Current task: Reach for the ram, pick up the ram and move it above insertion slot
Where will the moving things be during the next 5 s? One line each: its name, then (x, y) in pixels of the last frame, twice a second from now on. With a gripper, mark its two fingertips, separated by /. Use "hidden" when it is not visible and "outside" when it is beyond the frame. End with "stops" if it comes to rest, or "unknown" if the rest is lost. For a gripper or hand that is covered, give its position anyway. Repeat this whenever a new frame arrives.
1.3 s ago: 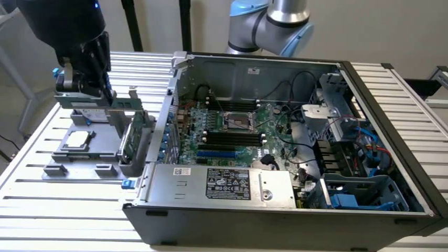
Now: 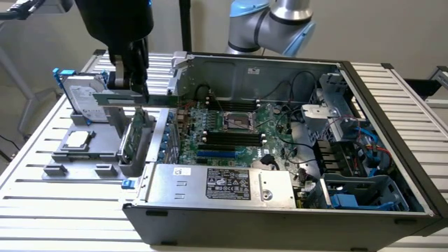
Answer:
green RAM module: (136, 101) (150, 101) (164, 101) (178, 101) (192, 101) (203, 99) (212, 96) (218, 92) (224, 90) (228, 88) (231, 87)
gripper: (148, 99)/(148, 101) (162, 99)/(162, 101) (177, 99)/(177, 101) (190, 99)/(191, 101) (204, 100)/(204, 101) (216, 99)/(216, 100) (224, 96)/(224, 98) (229, 92)/(229, 94) (233, 89)/(234, 91) (238, 88)/(238, 89) (240, 87)/(241, 88)

